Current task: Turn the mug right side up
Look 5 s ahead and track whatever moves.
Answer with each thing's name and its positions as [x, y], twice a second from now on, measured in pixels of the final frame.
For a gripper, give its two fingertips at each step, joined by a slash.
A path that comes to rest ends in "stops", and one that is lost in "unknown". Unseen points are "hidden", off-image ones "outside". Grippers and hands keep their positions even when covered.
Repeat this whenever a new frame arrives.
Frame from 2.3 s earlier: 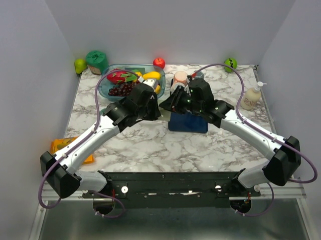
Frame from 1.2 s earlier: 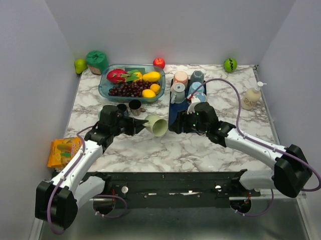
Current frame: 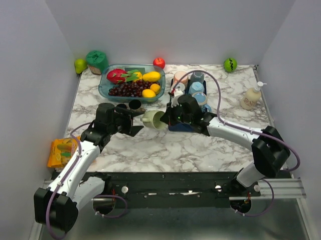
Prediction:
pale green mug: [154, 119] [159, 123] [165, 132] [168, 136] [161, 132] hidden hidden hidden [153, 112] stops
robot's left gripper: [143, 125]/[144, 113] [132, 120]/[143, 115] [151, 131]/[161, 138] [157, 138]/[162, 143] [155, 137]/[155, 138] [150, 130]/[150, 130] [154, 121]/[155, 121] [148, 117]/[159, 118] [143, 106]/[160, 108] [141, 106]/[158, 108] [139, 105]/[155, 106]
robot's right gripper: [162, 119]/[162, 119] [165, 121]/[165, 121] [169, 131]/[169, 131] [170, 132]/[170, 132] [165, 130]/[171, 125] [177, 113]/[188, 111] [189, 114]/[201, 114] [197, 114]/[211, 113] [199, 115]/[212, 112] [197, 113]/[208, 108] [194, 113]/[201, 111]

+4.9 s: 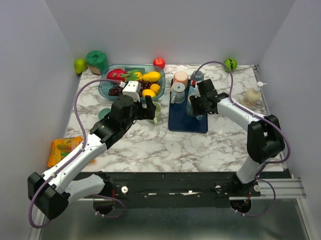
blue butterfly mug: [195, 104] [194, 104] [194, 103] [191, 95] [184, 79] [176, 70] [174, 64] [173, 63] [174, 65] [162, 74] [149, 83]
robot's left gripper: [139, 105]/[155, 106] [137, 105]/[154, 106] [137, 105]/[154, 106] [140, 106]/[156, 108] [157, 105]/[170, 108] [171, 88]/[178, 91] [174, 82]/[176, 84] [174, 78]/[176, 79] [173, 79]/[174, 80] [163, 84]/[165, 84] [137, 98]/[141, 97]
robot's right gripper: [194, 113]/[201, 111] [196, 112]/[201, 111] [198, 112]/[200, 112] [195, 103]/[197, 102] [187, 89]/[189, 89] [177, 82]/[178, 82] [178, 78]/[178, 77] [175, 80]/[175, 79] [174, 82]/[174, 81] [173, 88]/[177, 87] [182, 93]/[190, 95]

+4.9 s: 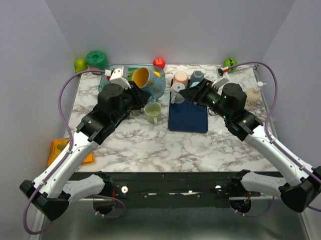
blue butterfly mug: [149, 83] hidden hidden [106, 136] stops
robot's left gripper: [147, 93]/[150, 93] [121, 115]/[124, 114] [114, 139]/[117, 138] [109, 143]/[111, 142] [104, 143]/[114, 137] [98, 137]/[111, 127] [102, 122]/[118, 113] [107, 118]/[123, 110] stops
robot's right gripper: [180, 91]/[187, 93] [182, 99]/[191, 101] [182, 101]/[190, 103] [182, 102]/[192, 104] [179, 103]/[190, 104] [174, 94]/[185, 96] [174, 96]/[184, 98] [175, 97]/[185, 98] [174, 96]/[184, 97] [182, 105]/[185, 105] [178, 101]/[186, 100]

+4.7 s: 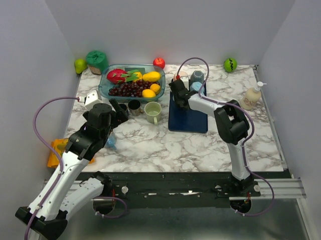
grey-white footed mug: [179, 95] [179, 95] [179, 95] [178, 95] [178, 94] [174, 83] [168, 74] [162, 72] [161, 72] [162, 71] [163, 69]
robot's left gripper: [107, 118]/[123, 111] [107, 118]/[123, 111] [107, 119]/[124, 111] [108, 119]/[124, 111] [112, 119]/[128, 111] [134, 110]/[147, 109] [156, 94]/[162, 95] [161, 89]/[164, 91] [162, 88]/[164, 89] [161, 88]/[163, 87] [161, 85]/[162, 85]
robot's right gripper: [179, 103]/[186, 103] [179, 101]/[184, 100] [177, 100]/[184, 99] [180, 100]/[181, 99] [181, 100]/[182, 100] [177, 94]/[178, 94] [170, 83]/[170, 83] [164, 83]/[164, 83] [162, 86]/[162, 86] stops

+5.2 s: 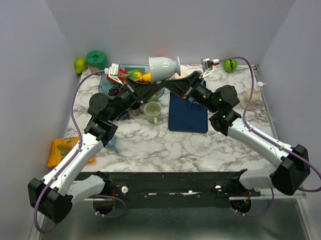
grey-white footed mug: [164, 68] [160, 73] [144, 81] [131, 120] hidden hidden hidden hidden [122, 128] stops
robot's left gripper: [162, 84]/[162, 84] [157, 87]/[157, 87] [143, 93]/[143, 93] [128, 129]/[128, 129] [125, 138]/[125, 138] [124, 137]/[125, 137] [117, 128]/[131, 126] [120, 112]/[138, 110] [125, 111]/[142, 110] stops
robot's right gripper: [161, 83]/[161, 83] [157, 88]/[158, 88] [160, 102]/[165, 105] [177, 104]/[192, 109] [185, 105]/[201, 110] [191, 105]/[207, 108] [196, 99]/[212, 98] [196, 102]/[210, 97] [190, 103]/[201, 97] [193, 101]/[199, 98] [197, 98]/[197, 98]

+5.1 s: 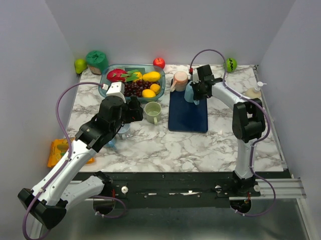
light blue faceted mug: [192, 93] [192, 93] [176, 80] [166, 73] [165, 71] [163, 70] [160, 75] [148, 92] [140, 112] [140, 122] [139, 125]
robot's left gripper: [124, 110]/[142, 109] [126, 109]/[143, 107] [148, 106]/[161, 110] [156, 92]/[164, 99] [159, 85]/[163, 89] [162, 83]/[164, 86] [159, 88]/[160, 89] [144, 101]/[145, 101] [137, 122]/[139, 122] [138, 128]/[140, 128] [138, 131]/[140, 131]
robot's right gripper: [197, 98]/[197, 98] [198, 100]/[199, 100] [178, 90]/[179, 89] [167, 86]/[167, 86] [166, 86]/[166, 85] [162, 85]/[162, 85] [160, 91]/[161, 90] [170, 102]/[177, 104] [181, 105]/[195, 111] [180, 108]/[195, 113] [179, 108]/[195, 112]

